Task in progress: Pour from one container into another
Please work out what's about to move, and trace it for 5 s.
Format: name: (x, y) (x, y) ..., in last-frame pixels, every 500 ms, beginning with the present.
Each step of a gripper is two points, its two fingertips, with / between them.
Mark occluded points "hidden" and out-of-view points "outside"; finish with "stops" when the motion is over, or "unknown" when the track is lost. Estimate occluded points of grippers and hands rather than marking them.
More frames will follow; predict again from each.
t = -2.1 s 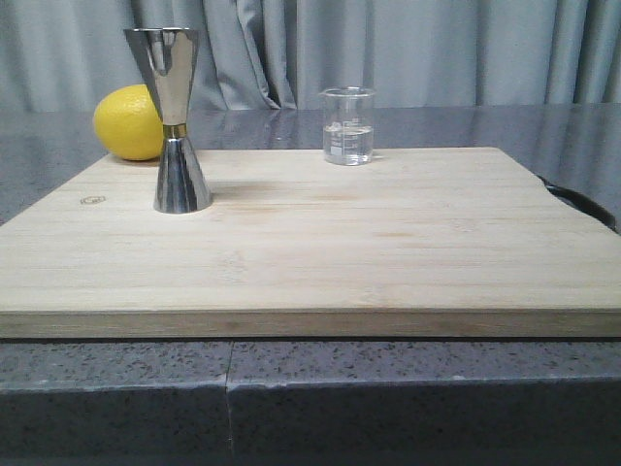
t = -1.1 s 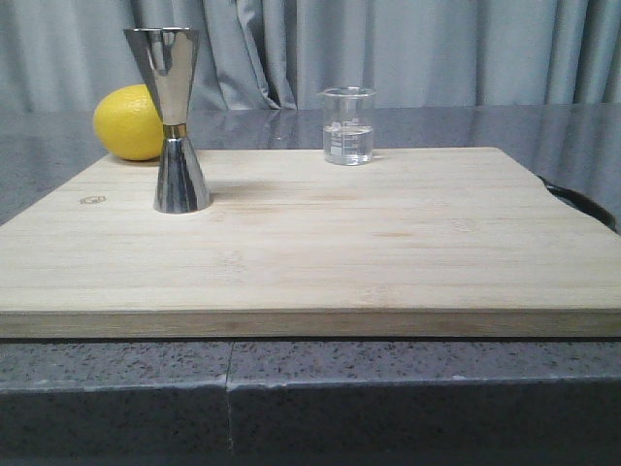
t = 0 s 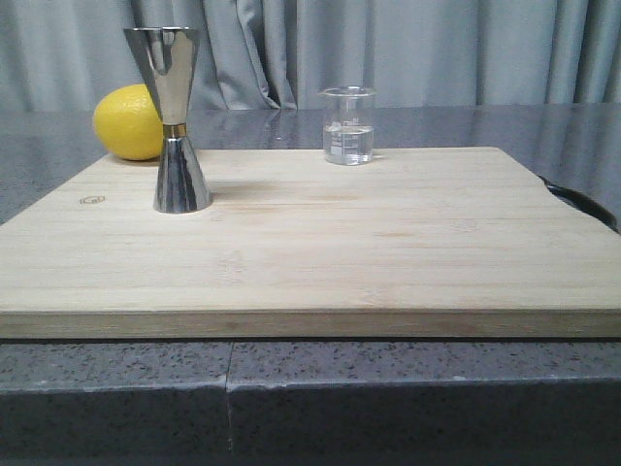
steel double-cone jigger: (172, 119) (172, 119) (172, 119) (172, 119) (172, 119) (172, 119) (172, 119) (172, 119) (172, 114) (171, 91) (170, 41)
robot's left gripper: outside outside outside outside outside (87, 140)/(109, 128) (174, 123)/(191, 119) (213, 152)/(226, 150) (222, 141)/(226, 140) (221, 116)/(225, 113) (220, 61)/(223, 58)
robot's right gripper: outside outside outside outside outside (517, 87)/(588, 86) (514, 71)/(584, 69) (513, 59)/(583, 58) (512, 59)/(582, 57) (430, 101)/(491, 88) (365, 100)/(420, 91)

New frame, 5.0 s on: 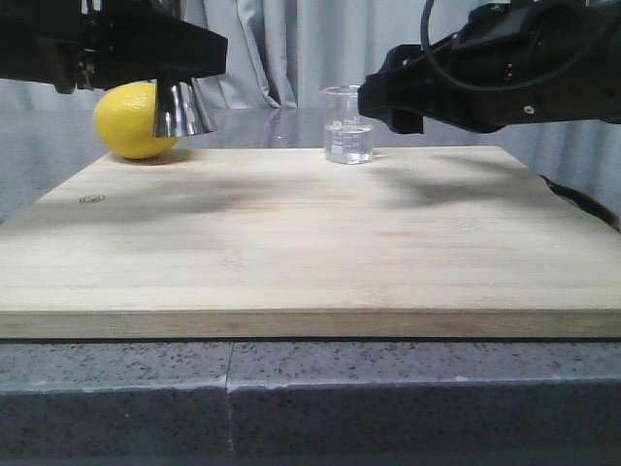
steel double-cone jigger: (170, 41) (170, 41) (170, 41) (170, 41) (169, 42) (169, 43) (169, 43) (169, 43) (175, 43) (203, 47) (217, 51)
small glass beaker: (348, 126) (348, 126) (348, 126) (348, 126) (348, 126) (348, 126) (349, 126) (351, 116) (358, 79) hidden hidden
robot's left gripper: (220, 61)/(223, 58) (220, 61)/(223, 58) (220, 61)/(223, 58) (220, 63)/(223, 60) (220, 63)/(223, 60) (220, 63)/(223, 60) (220, 63)/(223, 60) (220, 63)/(223, 60) (226, 63)/(230, 60) (251, 65)/(254, 62) (267, 68)/(270, 65)
robot's right gripper: (365, 100)/(420, 91) (338, 111)/(390, 102) (324, 122)/(374, 111) (309, 110)/(357, 100) (309, 119)/(357, 108) (310, 129)/(357, 118) (317, 130)/(351, 122) (319, 130)/(353, 122) (321, 71)/(356, 61) outside outside

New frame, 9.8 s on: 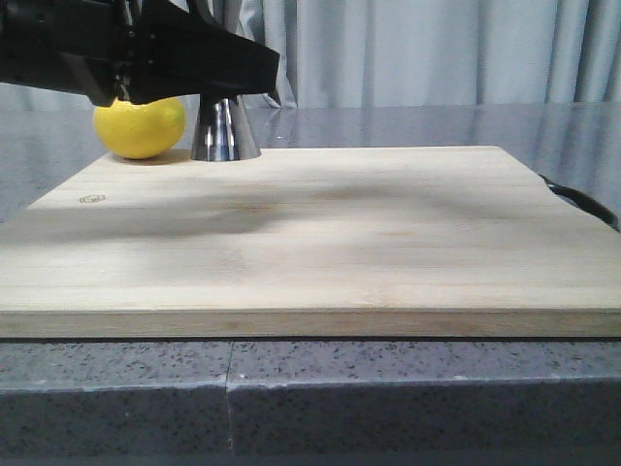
small glass beaker: hidden hidden hidden hidden hidden hidden hidden (389, 111) (389, 122) (387, 130) (383, 139)
robot's right gripper: outside outside outside outside outside outside (373, 69)/(408, 60) (353, 115)/(386, 108) (356, 130)/(388, 121) (350, 138)/(381, 125) (347, 148)/(377, 135)

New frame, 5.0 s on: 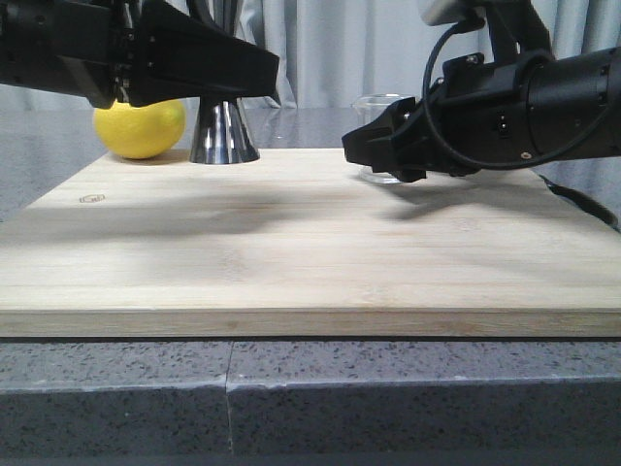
steel double-cone jigger: (219, 62) (219, 62) (219, 63) (219, 63) (219, 63) (220, 61) (218, 90) (210, 120) (190, 117) stops
robot's left gripper: (271, 78)/(274, 76) (271, 78)/(274, 76) (271, 79)/(274, 77) (271, 79)/(274, 77) (271, 79)/(274, 77) (271, 76)/(274, 76) (273, 101)/(276, 104) (249, 139)/(252, 142) (239, 137)/(242, 140) stops
robot's right gripper: (347, 148)/(377, 135) (341, 147)/(371, 135) (340, 147)/(372, 134) (336, 147)/(377, 131) (333, 110)/(387, 92) outside outside stops

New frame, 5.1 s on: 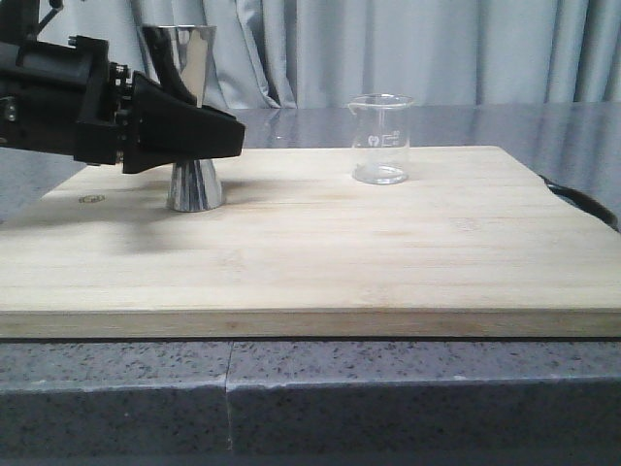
robot's left gripper: (238, 135)/(243, 141) (227, 140)/(238, 147) (157, 101)/(161, 109) outside outside stops

